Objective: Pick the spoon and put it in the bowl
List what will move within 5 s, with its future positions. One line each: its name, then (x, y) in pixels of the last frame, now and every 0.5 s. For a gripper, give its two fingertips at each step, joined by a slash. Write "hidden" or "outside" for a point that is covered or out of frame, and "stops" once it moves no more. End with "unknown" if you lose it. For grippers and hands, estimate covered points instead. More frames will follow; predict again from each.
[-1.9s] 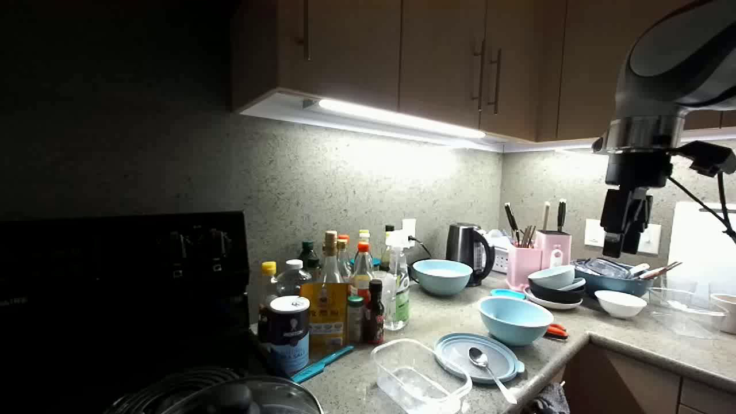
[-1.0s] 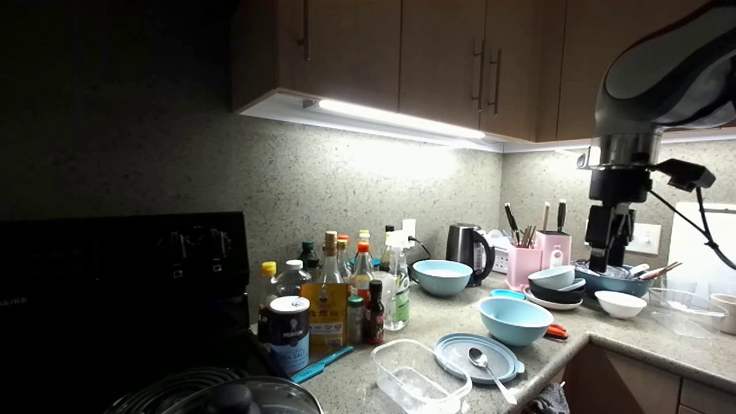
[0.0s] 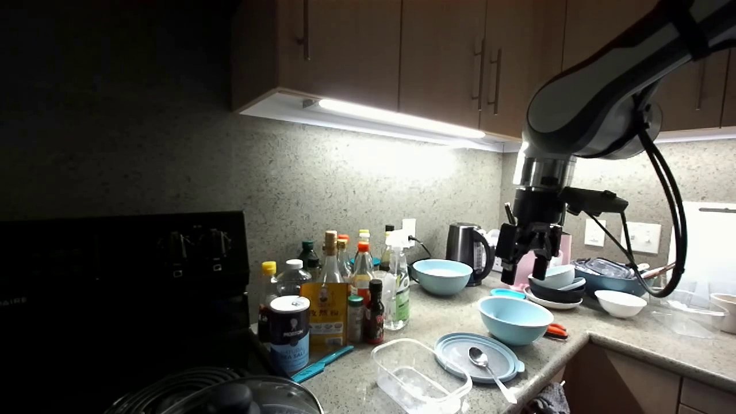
gripper: (538, 280)/(508, 285) (551, 306)/(510, 304) (549, 310)/(506, 307) (525, 333)/(482, 327) (516, 341)/(474, 335) (507, 344)/(467, 338) (506, 348)/(466, 344) (508, 355)/(467, 350) (505, 356)/(465, 352) (505, 385)/(467, 385) (502, 387)/(484, 387)

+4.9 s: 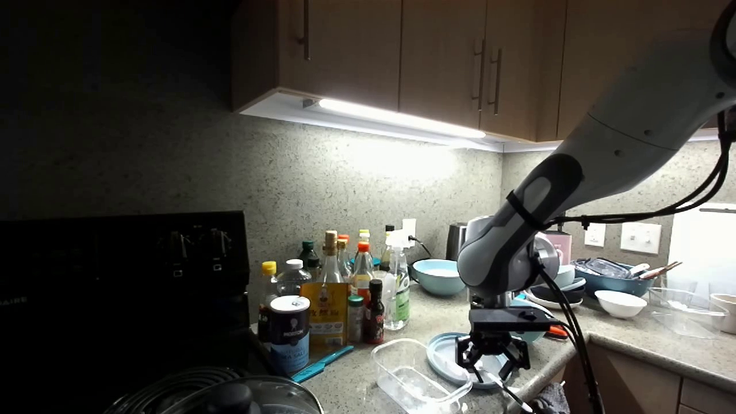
metal spoon: (498, 382) (497, 375) (496, 368) (493, 348) (491, 335) (492, 320) (495, 307) (497, 304) (499, 302) stops
gripper: (503, 387)/(479, 387) (495, 386)/(493, 386) (497, 385)/(497, 385) (491, 357)/(491, 357) (489, 341)/(489, 341) (491, 334)/(491, 334) (497, 311)/(497, 311) (497, 313)/(497, 313) (499, 311)/(499, 311) stops

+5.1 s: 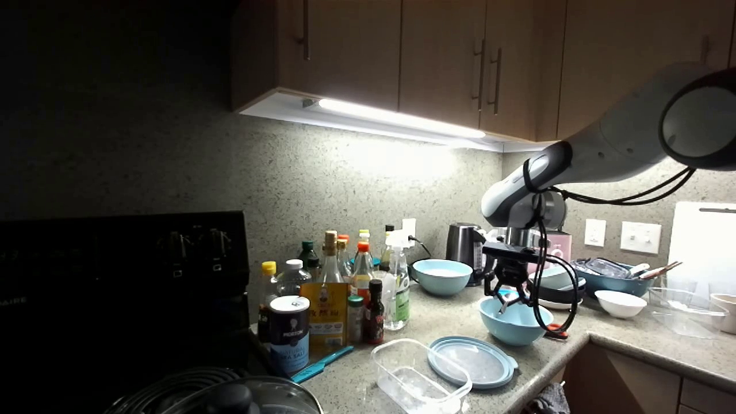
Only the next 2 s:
metal spoon: (504, 302) (500, 306) (496, 310) (491, 317) (491, 318)
gripper: (506, 313)/(506, 313) (502, 328)/(502, 328) (499, 327)/(487, 323) (506, 315)/(479, 308) (508, 287)/(478, 277)

